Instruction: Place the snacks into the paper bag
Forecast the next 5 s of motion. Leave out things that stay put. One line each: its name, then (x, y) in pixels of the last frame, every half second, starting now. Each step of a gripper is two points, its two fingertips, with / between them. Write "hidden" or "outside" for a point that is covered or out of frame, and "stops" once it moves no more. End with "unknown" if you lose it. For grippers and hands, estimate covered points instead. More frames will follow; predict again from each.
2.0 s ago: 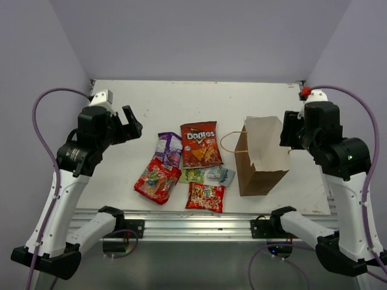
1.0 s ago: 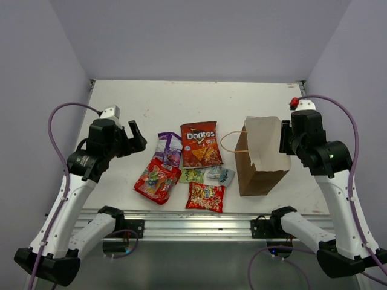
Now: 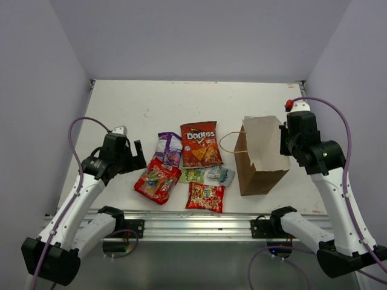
brown paper bag: (261, 156) (261, 155) (261, 155) (263, 153) (264, 155) (265, 159) (266, 158) (265, 159) (264, 164) stops
red fruit candy bag: (157, 181) (157, 181) (157, 182) (170, 115) (249, 110) (266, 120) (270, 125) (267, 148) (264, 175) stops
robot's left gripper: (124, 168)/(145, 163) (135, 177)/(147, 175) (144, 177)/(144, 177) (159, 100)/(159, 100) (260, 101)/(260, 101) (269, 108)/(269, 108) (278, 115)/(278, 115) (269, 141)/(270, 142) (262, 121)/(282, 131) (174, 131)/(195, 132) (184, 139)/(203, 142)

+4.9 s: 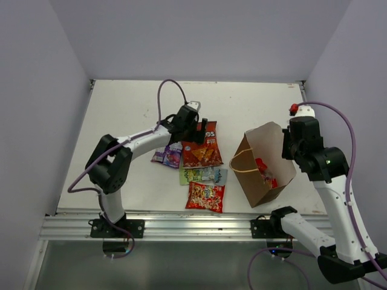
Doritos chip bag: (201, 144) (201, 143) (226, 132) (250, 121) (262, 146) (271, 158) (269, 167) stops
purple snack bag: (167, 150) (166, 152) (166, 152) (166, 152) (166, 152) (166, 152) (166, 152) (166, 152) (166, 152) (167, 150) (192, 117)
robot's left gripper: (184, 136)/(203, 139) (193, 144)/(193, 144) (207, 105)/(207, 105) (254, 100)/(254, 100) (274, 135)/(274, 135) (282, 143)/(282, 143) (271, 154)/(281, 157) (225, 121)/(249, 132) (156, 132)/(177, 133) (164, 147)/(166, 147) (181, 119)/(182, 119)

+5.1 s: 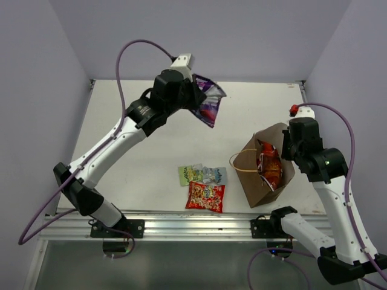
purple snack bag: (206, 100) (254, 118) (272, 142) (276, 148) (272, 158) (264, 153) (262, 152) (262, 152) (262, 152) (262, 153) (259, 155)
small red-orange snack bag: (206, 197) (206, 197) (206, 197) (206, 197) (206, 197) (206, 197) (206, 197) (206, 197) (212, 185) (252, 114) (277, 154)
light blue snack packet: (214, 175) (214, 175) (214, 175) (214, 175) (214, 175) (214, 175) (214, 175) (214, 175) (214, 174) (214, 167) (214, 167)
robot's left gripper: (204, 96)/(204, 96) (258, 120)/(259, 120) (274, 136)/(274, 136) (280, 145)/(281, 145) (272, 153)/(272, 153) (245, 122)/(269, 136) (185, 170)/(205, 179) (188, 187)/(207, 196) (204, 189)/(204, 189) (243, 109)/(244, 110) (279, 151)/(280, 151)
robot's right gripper: (289, 148)/(289, 148) (290, 149)/(290, 149) (292, 152)/(292, 152) (296, 155)/(296, 155) (294, 154)/(294, 154) (291, 152)/(291, 152) (291, 152)/(291, 152) (290, 153)/(290, 153) (291, 153)/(291, 153) (291, 154)/(291, 154) (295, 156)/(295, 156)

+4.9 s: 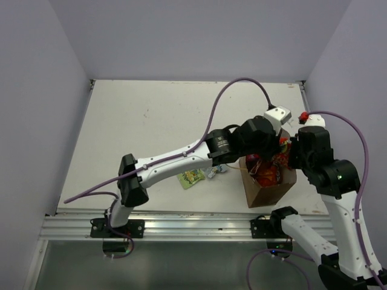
small red-orange snack bag: (278, 153) (277, 161) (273, 159) stops
light blue snack packet: (214, 167) (214, 167) (214, 167) (214, 167) (214, 167) (214, 167) (214, 161) (237, 107) (273, 153) (275, 172) (273, 173)
robot's left gripper: (279, 149)/(280, 150) (271, 160)/(273, 161) (240, 114)/(264, 132) (194, 139)/(214, 149) (203, 154)/(220, 165) (205, 167)/(215, 173) (204, 165)/(204, 165) (231, 111)/(231, 111) (265, 166)/(265, 166) (258, 147)/(278, 166) (175, 153)/(196, 157)

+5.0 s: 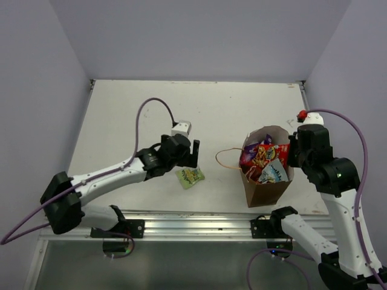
purple snack bag: (256, 152) (256, 152) (256, 152) (256, 152) (258, 152) (262, 152) (264, 152) stops
green snack packet: (190, 176) (193, 176) (220, 187) (232, 192) (232, 192) (232, 192) (238, 193) (235, 191) (229, 188) (211, 174) (234, 122)
robot's left gripper: (175, 153)/(196, 158) (184, 172)/(200, 177) (207, 157)/(207, 157) (220, 158)/(220, 158) (221, 181)/(231, 188) (223, 185)/(235, 194) (228, 188)/(231, 192) (223, 183)/(235, 193) (225, 184)/(227, 185) (193, 176)/(193, 176) (231, 115)/(232, 115)

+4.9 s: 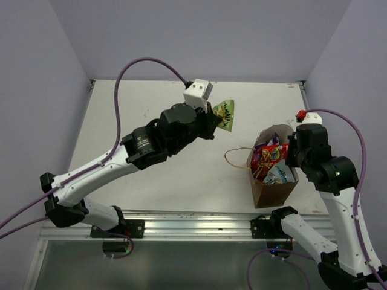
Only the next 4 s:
brown paper bag: (273, 167) (273, 167) (273, 167) (273, 167) (270, 167) (254, 159) (225, 146) (215, 152) (212, 155)
Doritos chip bag: (268, 170) (268, 170) (268, 171) (268, 171) (264, 170) (248, 162) (220, 150) (211, 156) (207, 159)
purple snack bag: (266, 151) (266, 151) hidden (266, 151) (266, 151) (252, 144) (224, 131) (213, 136) (209, 138)
small red-orange snack bag: (273, 157) (273, 158) (274, 160) (274, 159) (274, 159) (262, 153) (235, 140) (223, 144) (219, 146)
light blue snack packet: (279, 174) (279, 175) (279, 176) (279, 176) (274, 172) (254, 166) (227, 154) (218, 159) (214, 162)
green snack packet: (223, 115) (279, 152) (280, 160) (277, 163) (274, 167) (256, 160) (232, 152) (226, 156) (223, 159)
robot's left gripper: (219, 118)/(220, 119) (275, 152)/(276, 153) (268, 154)/(284, 168) (243, 134)/(264, 146) (247, 164)/(250, 165) (233, 150)/(234, 150) (205, 133)/(205, 133) (188, 147)/(188, 147) (178, 142)/(203, 146)
robot's right gripper: (292, 154)/(292, 154) (292, 154)/(292, 154) (293, 155)/(293, 155) (292, 155)/(292, 155) (291, 155)/(291, 155) (282, 148)/(282, 148) (254, 135)/(254, 135) (238, 141)/(238, 141) (233, 144)/(243, 141)

